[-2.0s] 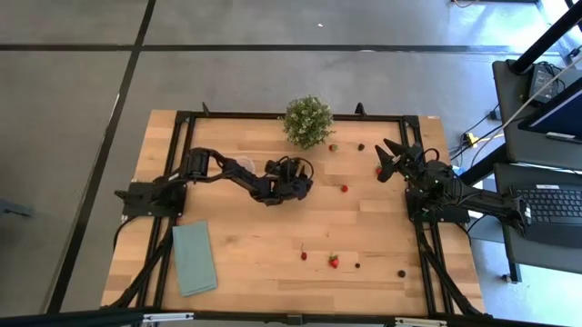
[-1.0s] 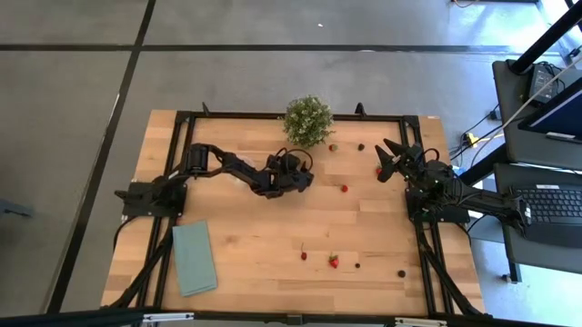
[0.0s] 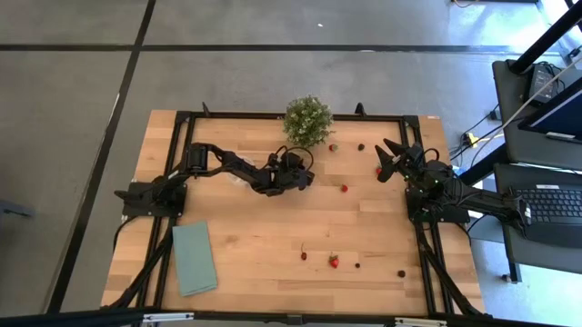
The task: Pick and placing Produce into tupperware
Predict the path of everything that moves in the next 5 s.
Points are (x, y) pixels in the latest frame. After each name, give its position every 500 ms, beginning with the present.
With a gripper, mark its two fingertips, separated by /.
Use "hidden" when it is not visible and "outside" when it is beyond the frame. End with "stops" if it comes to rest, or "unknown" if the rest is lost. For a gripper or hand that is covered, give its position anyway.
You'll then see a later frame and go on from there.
robot's left gripper: (295, 158)/(300, 160) (304, 162)/(308, 165) (284, 166)/(288, 169) (230, 167)/(235, 169) (236, 167)/(241, 170) (240, 165)/(244, 169) (238, 164)/(245, 170) (268, 153)/(271, 162) (292, 186)/(293, 200) (315, 223)/(316, 236) (311, 238)/(314, 250)

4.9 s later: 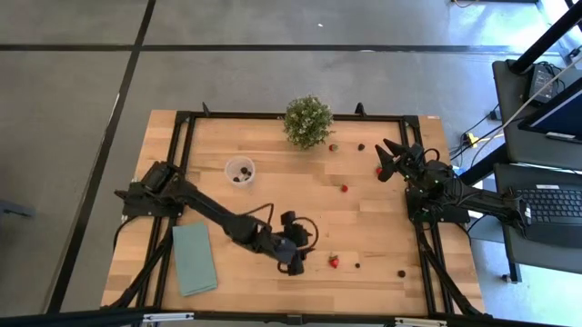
robot's left gripper: (312, 234)/(315, 247) (307, 248)/(310, 260) (305, 249)/(308, 261) (304, 252)/(307, 264) (302, 255)/(304, 266) (298, 255)/(300, 266) (292, 253)/(293, 262) (293, 255)/(293, 257) (290, 243)/(291, 245) (268, 185)/(269, 186) (237, 163)/(238, 164)

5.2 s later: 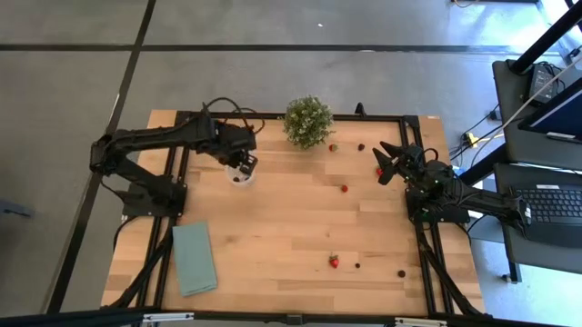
robot's left gripper: (235, 159)/(236, 160) (234, 163)/(236, 164) (238, 165)/(243, 167) (237, 163)/(244, 167) (268, 148)/(273, 154) (267, 179)/(267, 188) (254, 205)/(253, 214) (249, 213)/(248, 222) stops
robot's right gripper: (373, 149)/(380, 142) (373, 148)/(380, 142) (373, 148)/(380, 142) (373, 148)/(380, 142) (373, 148)/(380, 142) (372, 154)/(376, 145) (351, 156)/(357, 145) (346, 186)/(353, 175) (337, 191)/(343, 180) (339, 184)/(350, 171) (340, 189)/(351, 177)

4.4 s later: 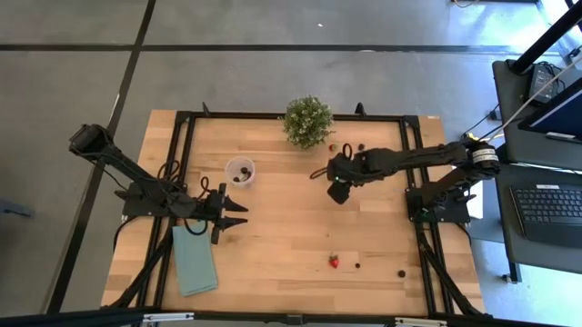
red raspberry: hidden hidden hidden hidden hidden hidden hidden hidden (255, 156) (242, 167) (241, 176)
robot's left gripper: (249, 211)/(248, 220) (249, 211)/(248, 220) (249, 211)/(248, 220) (249, 211)/(248, 220) (249, 211)/(248, 220) (249, 211)/(248, 220) (249, 211)/(248, 220) (234, 216)/(228, 226) (219, 226)/(210, 236) (236, 227)/(230, 236) (236, 225)/(230, 234)
robot's right gripper: (338, 185)/(349, 173) (339, 188)/(351, 176) (340, 194)/(349, 181) (341, 199)/(349, 187) (341, 198)/(348, 188) (342, 195)/(346, 190) (339, 194)/(343, 190) (287, 174)/(290, 169) (249, 159)/(251, 153) (244, 167)/(246, 163) (250, 164)/(250, 163)

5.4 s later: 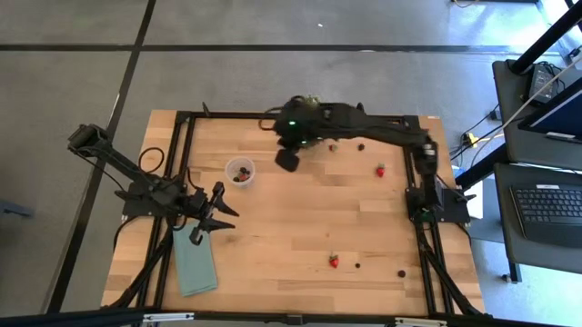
robot's left gripper: (239, 216)/(235, 225) (241, 205)/(239, 215) (235, 172)/(238, 180) (229, 149)/(233, 156) (210, 128)/(216, 133) (205, 130)/(212, 135) (205, 131)/(212, 135) (205, 133)/(212, 138) stops
robot's right gripper: (280, 144)/(280, 143) (335, 165)/(335, 163) (357, 183)/(358, 182) (356, 182)/(357, 181) (361, 169)/(362, 168) (378, 155)/(379, 155) (380, 152)/(385, 149) (377, 155)/(388, 153) (381, 158)/(395, 157) (376, 167)/(389, 166) (372, 172)/(385, 172)

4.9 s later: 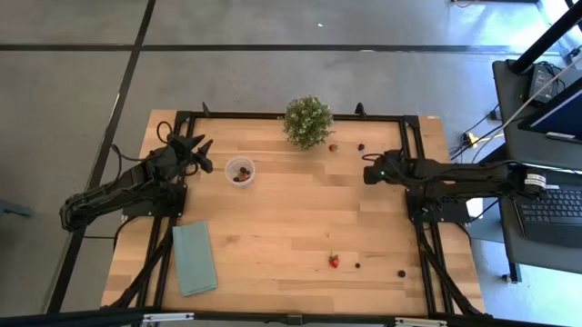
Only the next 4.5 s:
red strawberry with green top: hidden hidden hidden (356, 156) (306, 148) (256, 141) (245, 149) (244, 161) (244, 170) (246, 174)
robot's right gripper: (373, 172)/(385, 171) (374, 173)/(384, 172) (376, 173)/(383, 172) (351, 158)/(357, 156) (318, 119)/(323, 113) (250, 139)/(252, 132) (241, 169)/(243, 163) (243, 174)/(245, 168) (243, 175)/(245, 166) (231, 160)/(233, 151)

